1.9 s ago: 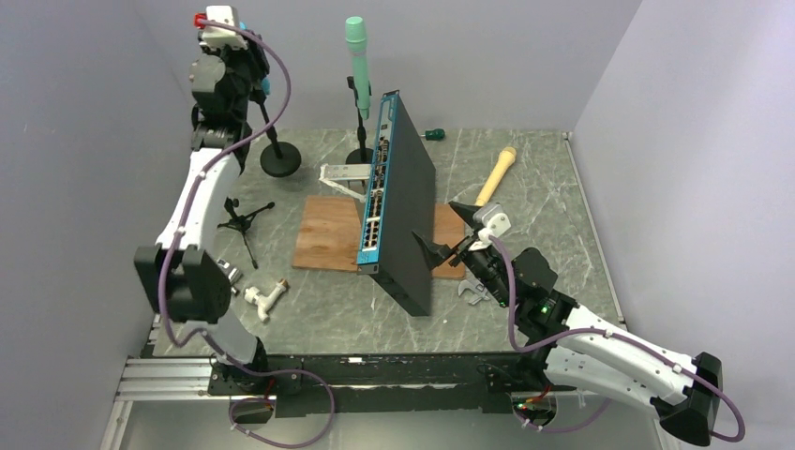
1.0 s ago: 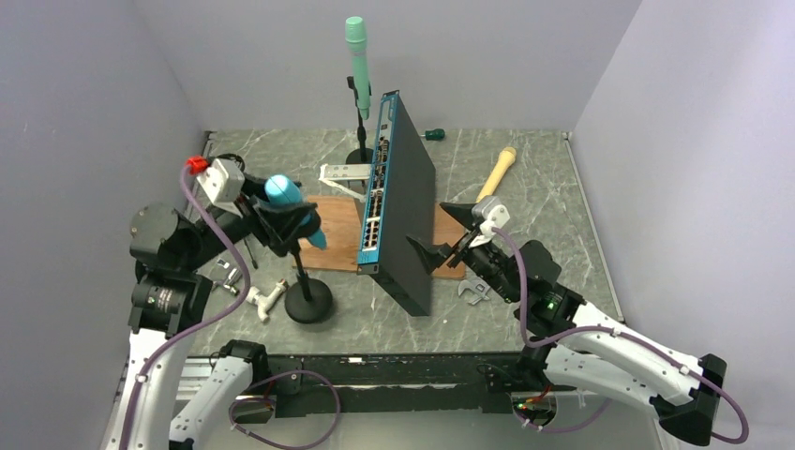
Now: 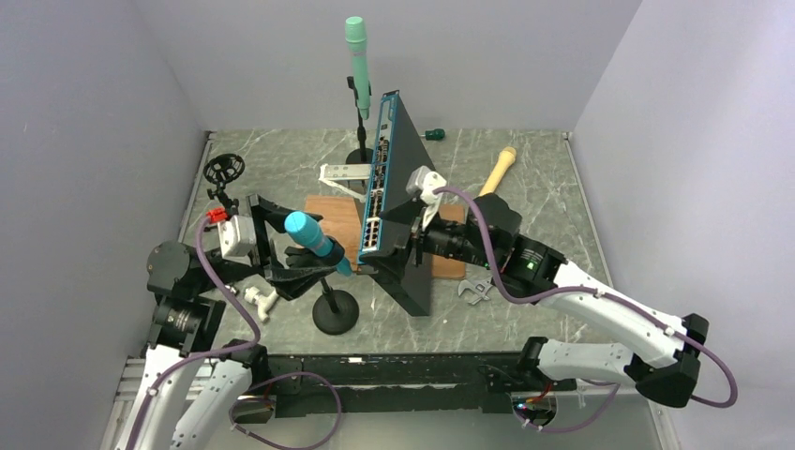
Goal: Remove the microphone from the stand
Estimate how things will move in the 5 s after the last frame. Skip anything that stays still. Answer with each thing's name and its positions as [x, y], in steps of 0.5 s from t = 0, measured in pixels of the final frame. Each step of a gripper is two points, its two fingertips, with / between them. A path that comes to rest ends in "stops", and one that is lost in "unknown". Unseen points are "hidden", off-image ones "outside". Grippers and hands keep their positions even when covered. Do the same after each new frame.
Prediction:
blue microphone: [318, 242] [319, 239] [320, 236] [323, 239] [327, 241] [327, 239] [327, 235] [316, 203] [342, 156] [414, 161] [479, 180]
robot's left gripper: [322, 217]/[336, 264] [279, 226]/[311, 262] [285, 239]/[315, 272] [294, 244]/[320, 281] [301, 245]/[325, 279] [302, 241]/[327, 274] [315, 253]/[320, 260] [307, 249]/[317, 263] [302, 250]/[317, 268] [298, 245]/[323, 278] [298, 220]/[320, 249]
robot's right gripper: [359, 256]/[377, 216] [320, 256]/[340, 212] [298, 242]/[315, 209] [304, 244]/[306, 224] [313, 251]/[311, 230] [311, 247]/[310, 226] [311, 243]/[310, 222] [301, 218]/[302, 197] [309, 153]/[318, 130] [445, 152]/[466, 146] [482, 164]/[503, 161]

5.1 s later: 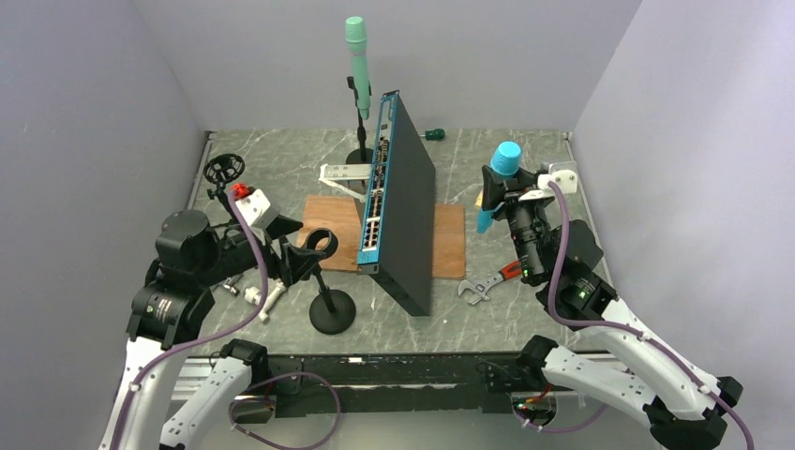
blue microphone: [498, 185] [496, 189] [494, 190] [498, 192] [500, 193] [498, 194] [497, 195] [499, 198] [498, 200] [489, 201] [496, 205]
black microphone stand with ring holder: [328, 283] [328, 284] [331, 285] [334, 285] [334, 283] [319, 271] [295, 245] [275, 180] [272, 136] [258, 135] [257, 135]
robot's left gripper: [304, 225]/[325, 252] [315, 236]/[325, 250] [318, 240]/[330, 250] [317, 251]/[330, 256] [318, 253]/[339, 261] [313, 245]/[323, 249] [290, 223]/[302, 225] [263, 162]/[277, 160] [261, 119]/[272, 116] [246, 117]/[256, 113] [232, 117]/[264, 102]
robot's right gripper: [487, 165]/[508, 162] [486, 168]/[507, 165] [483, 168]/[503, 166] [488, 169]/[508, 167] [491, 171]/[511, 169] [488, 173]/[508, 171] [487, 173]/[507, 172] [490, 176]/[509, 175] [489, 179]/[508, 178] [479, 180]/[498, 179] [472, 177]/[491, 175]

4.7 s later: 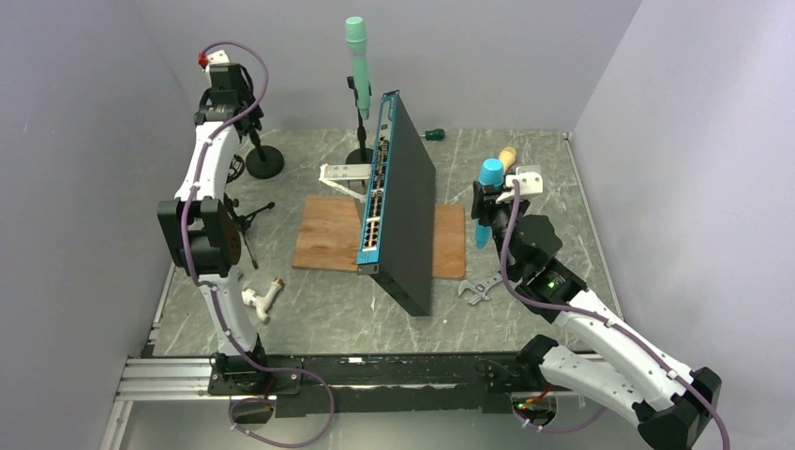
blue microphone: [488, 201] [501, 207] [513, 213] [520, 218] [511, 217] [505, 214] [500, 211] stops
green microphone: [359, 66] [359, 66] [359, 66] [359, 66] [359, 66] [359, 66] [359, 66] [359, 66] [357, 66] [354, 66] [316, 81]
black microphone stand with spring clip: [360, 128] [360, 128] [360, 128] [360, 128] [360, 128] [360, 128] [360, 128] [360, 128] [359, 128] [358, 128] [323, 145]
robot's left gripper: [239, 118]/[253, 111] [228, 105]/[261, 88] [263, 125]/[302, 122] [236, 123]/[281, 125] [241, 124]/[285, 126] [243, 124]/[286, 126] [243, 124]/[286, 126] [241, 124]/[285, 126] [233, 126]/[275, 124] [227, 128]/[264, 123] [233, 131]/[267, 125]
robot's right gripper: [478, 180]/[497, 179] [473, 170]/[492, 169] [517, 168]/[532, 174] [523, 196]/[535, 204] [514, 196]/[528, 207] [508, 180]/[534, 197] [444, 104]/[479, 108] [370, 69]/[404, 61] [340, 81]/[366, 74] [344, 74]/[356, 71] [306, 89]/[317, 84]

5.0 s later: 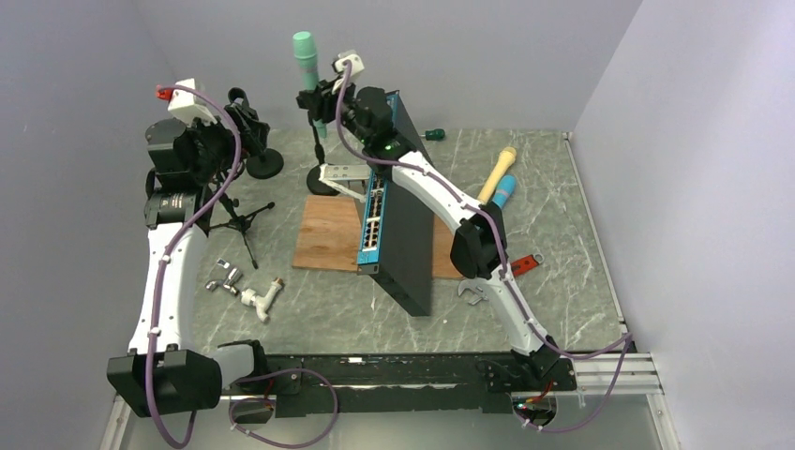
green microphone: [311, 83] [296, 79] [295, 126] [306, 182] [325, 198] [335, 197] [332, 207] [327, 215] [322, 215] [330, 160] [411, 127]
black microphone stand with spring clip: [318, 148] [311, 153] [315, 208] [331, 259] [342, 274] [346, 277] [350, 287] [351, 292] [350, 291] [343, 283] [333, 277]
robot's left gripper: [231, 131]/[266, 125] [218, 136]/[251, 126] [201, 139]/[230, 124] [243, 183]/[266, 177] [284, 224]/[306, 238] [318, 242]/[335, 276] [319, 227]/[335, 256] [328, 235]/[339, 263] [332, 245]/[338, 260] [327, 245]/[333, 257] [309, 235]/[318, 245]
robot's right gripper: [302, 92]/[313, 87] [285, 86]/[296, 79] [289, 148]/[295, 138] [301, 209]/[300, 196] [321, 228]/[317, 214] [330, 220]/[325, 209] [330, 233]/[324, 221] [326, 240]/[319, 229] [321, 242]/[315, 230] [305, 204]/[303, 190] [406, 114]/[419, 105]

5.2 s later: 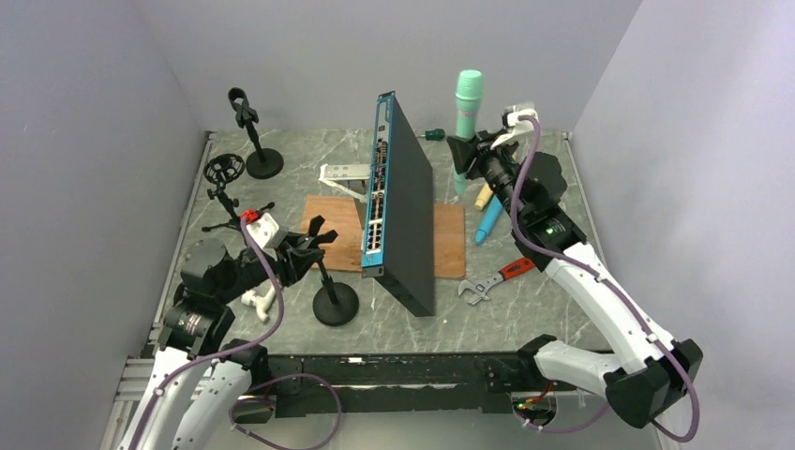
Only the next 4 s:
green microphone: [466, 131] [488, 171] [508, 209] [517, 230] [505, 228] stops
robot's left gripper: [314, 238]/[323, 248] [317, 233]/[326, 242] [311, 236]/[336, 248] [309, 204]/[335, 223] [324, 225]/[336, 239] [337, 237]/[339, 241] [329, 249]/[345, 261] [284, 175]/[320, 199] [188, 167]/[240, 189]
robot's right gripper: [449, 136]/[462, 132] [524, 194]/[535, 201] [516, 225]/[525, 232] [507, 224]/[517, 232] [497, 216]/[517, 231] [496, 214]/[518, 229] [494, 207]/[522, 222] [497, 152]/[534, 164] [557, 158]/[604, 155]

